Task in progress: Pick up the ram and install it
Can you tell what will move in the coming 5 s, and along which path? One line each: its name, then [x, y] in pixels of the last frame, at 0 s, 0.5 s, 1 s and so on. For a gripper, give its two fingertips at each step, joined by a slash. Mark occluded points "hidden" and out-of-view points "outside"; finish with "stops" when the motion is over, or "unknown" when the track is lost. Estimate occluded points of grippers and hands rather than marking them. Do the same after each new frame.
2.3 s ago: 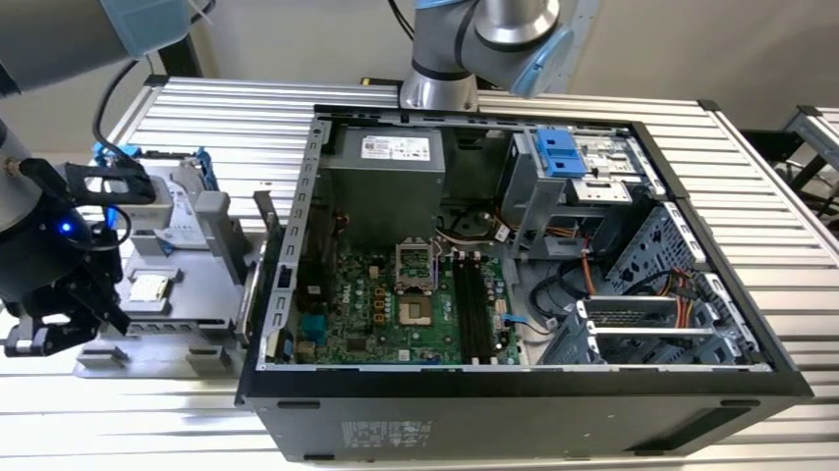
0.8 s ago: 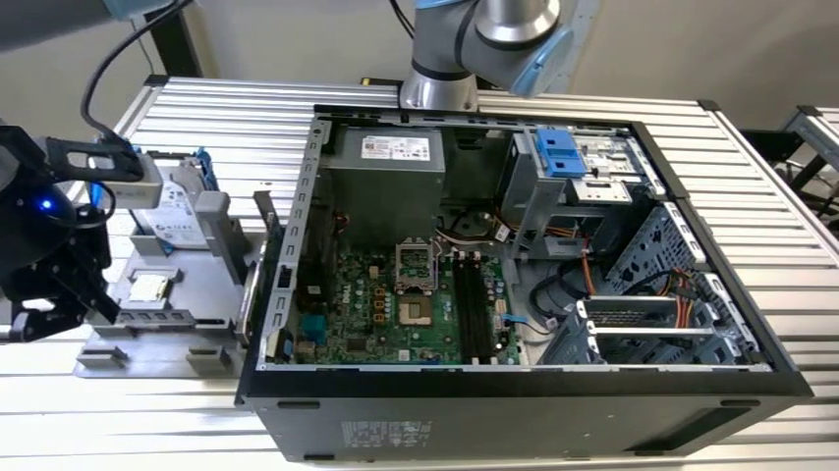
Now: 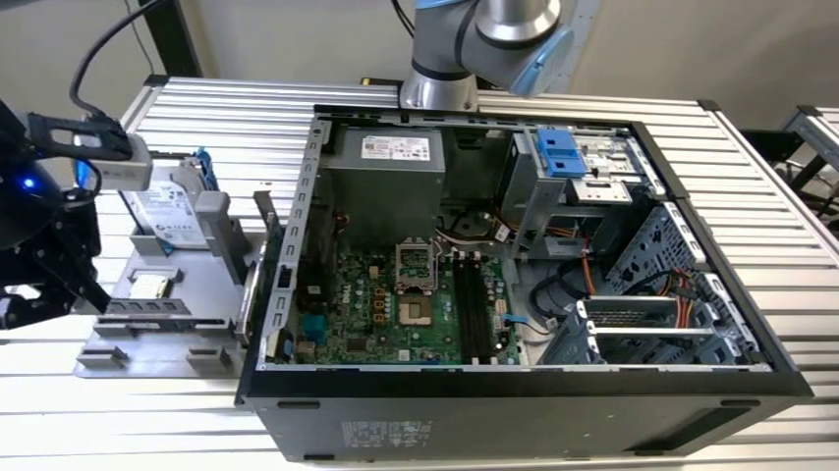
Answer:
RAM stick: [110, 306] [105, 300] [99, 293] [93, 286] [87, 279] [81, 273] [75, 268] [69, 261] [62, 254] [55, 247] [52, 241]
gripper: [98, 306]/[98, 306] [92, 300]/[92, 300] [85, 293]/[85, 293] [78, 286]/[78, 286] [71, 279]/[71, 279] [65, 273]/[65, 273] [60, 268]/[60, 268] [54, 262]/[54, 262] [45, 253]/[45, 253] [37, 245]/[37, 245] [32, 240]/[32, 240]

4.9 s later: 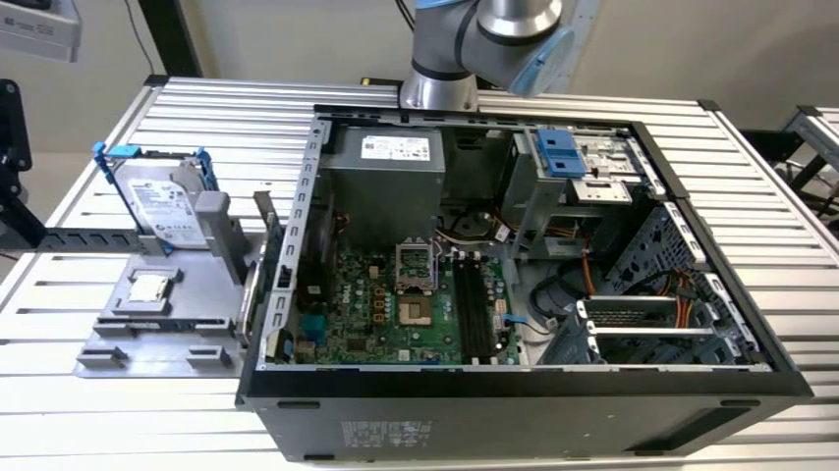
RAM stick: [50, 241] [59, 241] [68, 241] [77, 241] [98, 241] [122, 241] [146, 241] [170, 241] [195, 241] [216, 242] [236, 242]
gripper: [32, 240]/[32, 240] [32, 240]/[32, 240] [34, 240]/[34, 240] [57, 240]/[57, 240] [84, 240]/[84, 240] [112, 240]/[112, 240] [138, 241]/[138, 241] [160, 241]/[160, 241] [185, 241]/[185, 241] [208, 241]/[208, 241] [233, 241]/[233, 241]

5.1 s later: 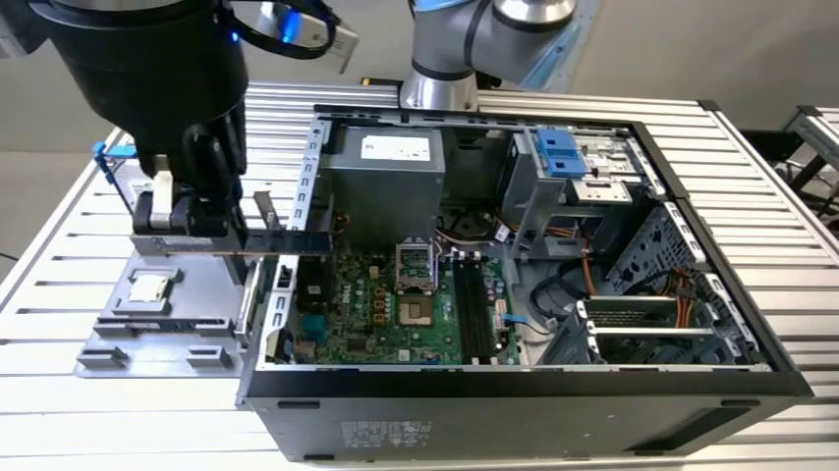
RAM stick: [240, 242] [266, 242] [292, 242] [317, 242] [343, 242] [368, 242] [393, 242] [421, 242] [449, 242] [478, 242] [501, 242]
gripper: [237, 241]/[237, 241] [262, 242]/[262, 242] [286, 242]/[286, 242] [310, 242]/[310, 242] [333, 242]/[333, 242] [359, 242]/[359, 242] [386, 242]/[386, 242] [414, 243]/[414, 243] [441, 243]/[441, 243] [466, 243]/[466, 243] [489, 242]/[489, 242]

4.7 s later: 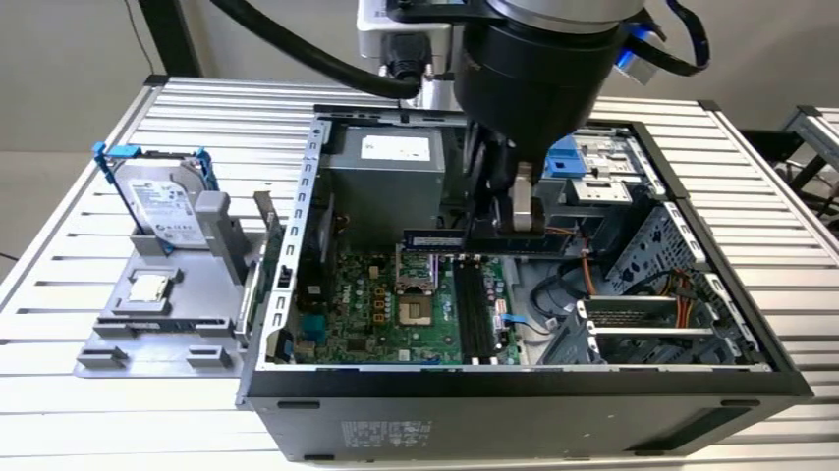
RAM stick: [489, 242] [509, 241] [529, 241] [544, 241] [545, 240] [543, 233] [539, 218] [531, 199] [525, 184] [522, 176] [519, 168]
gripper: [475, 243]/[475, 243] [497, 242]/[497, 242] [513, 242]/[513, 242] [526, 241]/[526, 241] [528, 241]/[528, 241] [526, 235]/[526, 235] [520, 216]/[520, 216] [515, 197]/[515, 197] [510, 180]/[510, 180] [505, 164]/[505, 164] [504, 160]/[504, 160]

